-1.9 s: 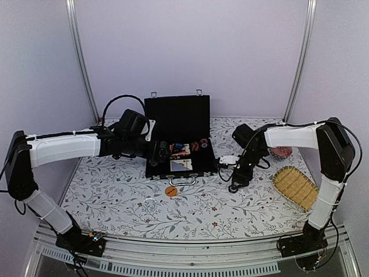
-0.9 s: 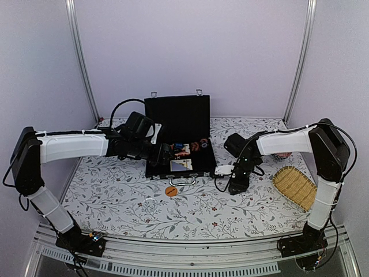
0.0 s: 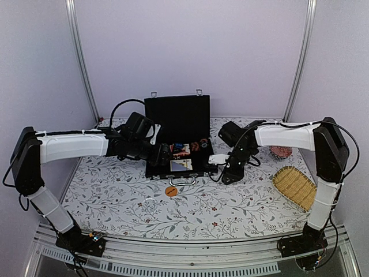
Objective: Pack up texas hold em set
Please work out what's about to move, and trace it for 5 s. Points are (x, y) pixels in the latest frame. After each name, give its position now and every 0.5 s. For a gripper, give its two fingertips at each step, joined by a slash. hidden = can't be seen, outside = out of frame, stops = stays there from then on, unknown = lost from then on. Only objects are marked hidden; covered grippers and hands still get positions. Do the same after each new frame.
dark poker chip stack: (227, 180) hidden hidden hidden hidden hidden (205, 148) stops
robot's left gripper: (156, 154)/(172, 157) (151, 151)/(168, 154) (150, 153)/(166, 155) (150, 153)/(166, 156) (149, 153)/(166, 156) (149, 153)/(165, 156) (149, 153)/(165, 156) (149, 154)/(165, 157) (151, 166)/(163, 171) (161, 184)/(174, 191) (165, 187)/(178, 195)
robot's right gripper: (226, 184)/(227, 176) (211, 155)/(214, 147) (205, 151)/(207, 143) (204, 152)/(207, 144) (205, 152)/(208, 141) (204, 152)/(208, 138) (206, 152)/(211, 137) (208, 148)/(213, 134) (217, 156)/(219, 145) (221, 171)/(223, 160) (221, 170)/(223, 159)

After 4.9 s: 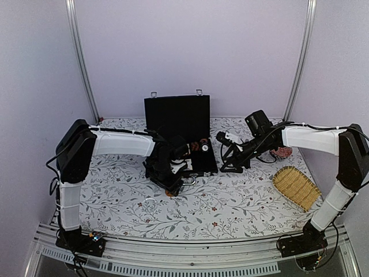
orange big blind button: (171, 191) (171, 191) (183, 202) stops
clear dealer button: (150, 204) (150, 204) (150, 204) (150, 204) (150, 204) (150, 204) (150, 204) (150, 204) (162, 180) (174, 167) (179, 164)
robot's left gripper: (164, 188)/(177, 196) (166, 187)/(177, 195) (180, 198)/(188, 204) (149, 167)/(163, 174) (138, 183)/(153, 190) (145, 198)/(160, 207) (145, 201)/(159, 210) (145, 202)/(156, 209) (155, 178)/(167, 185) (169, 167)/(180, 173) (173, 158)/(184, 164)

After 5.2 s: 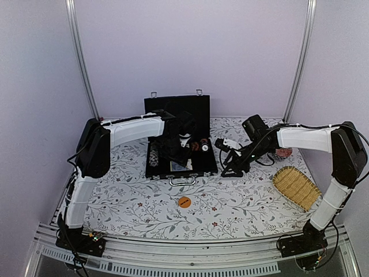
orange big blind button: (184, 202) (184, 202) (184, 202) (184, 202) (184, 202) (184, 202) (184, 202) (184, 202) (184, 202) (182, 199) (181, 187)
robot's left gripper: (172, 160)/(183, 165) (173, 161)/(184, 166) (173, 160)/(185, 165) (175, 155)/(188, 161) (177, 176)/(190, 186) (175, 190)/(187, 200) (179, 197)/(191, 206) (179, 198)/(190, 208) (180, 200)/(190, 209) (180, 200)/(188, 207) (177, 178)/(186, 186)

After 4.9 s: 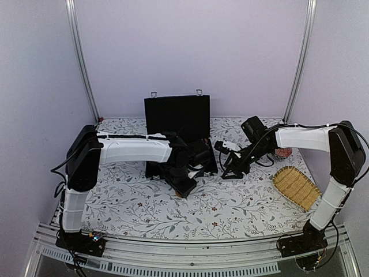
orange big blind button: (181, 192) (181, 164) (179, 154) (179, 159) (179, 162) stops
robot's left gripper: (177, 187)/(185, 194) (175, 149)/(184, 154) (173, 151)/(182, 155) (174, 157)/(183, 161) (175, 160)/(184, 164) (175, 160)/(186, 165) (174, 155)/(185, 161) (143, 110)/(160, 115) (128, 107)/(140, 102) (136, 105)/(142, 96) (147, 105)/(152, 97)
robot's right gripper: (223, 178)/(225, 167) (223, 178)/(225, 167) (223, 178)/(225, 167) (223, 180)/(225, 169) (223, 180)/(226, 169) (223, 180)/(226, 169) (222, 177)/(225, 167) (220, 122)/(226, 115) (215, 105)/(223, 102) (208, 101)/(215, 100) (205, 104)/(209, 104)

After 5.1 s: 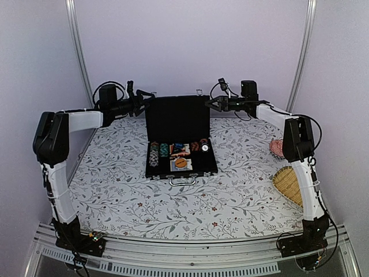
black poker case: (180, 140) (181, 143) (182, 158) (182, 158) (182, 158) (186, 159) stops
robot's left gripper: (149, 105)/(154, 97) (153, 120)/(158, 113) (141, 138)/(149, 132) (132, 149)/(144, 143) (148, 161)/(158, 156) (157, 161)/(167, 156) (153, 151)/(166, 149) (175, 148)/(176, 148) (178, 159)/(178, 159) stops
robot's right gripper: (205, 105)/(209, 104) (210, 114)/(213, 112) (221, 135)/(223, 133) (219, 143)/(224, 141) (211, 160)/(216, 159) (219, 167)/(224, 166) (225, 158)/(231, 156) (216, 165)/(218, 163) (215, 173)/(215, 172) (214, 185)/(214, 184) (214, 186)/(214, 185)

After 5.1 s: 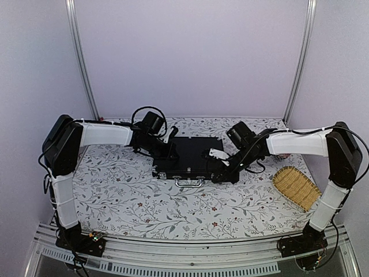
robot's left gripper: (178, 159)/(178, 159) (178, 159)/(178, 159) (178, 159)/(178, 159) (178, 159)/(178, 159) (178, 159)/(178, 159) (178, 159)/(178, 159) (178, 158)/(178, 158) (178, 158)/(178, 158) (160, 149)/(170, 150) (147, 159)/(158, 156) (154, 170)/(166, 168)
robot's right gripper: (213, 182)/(214, 181) (214, 172)/(214, 172) (215, 176)/(215, 175) (214, 179)/(215, 178) (216, 183)/(216, 182) (218, 180)/(218, 179) (219, 177)/(220, 177) (214, 181)/(215, 178) (226, 142)/(232, 135) (226, 151)/(233, 147) (225, 157)/(232, 153)

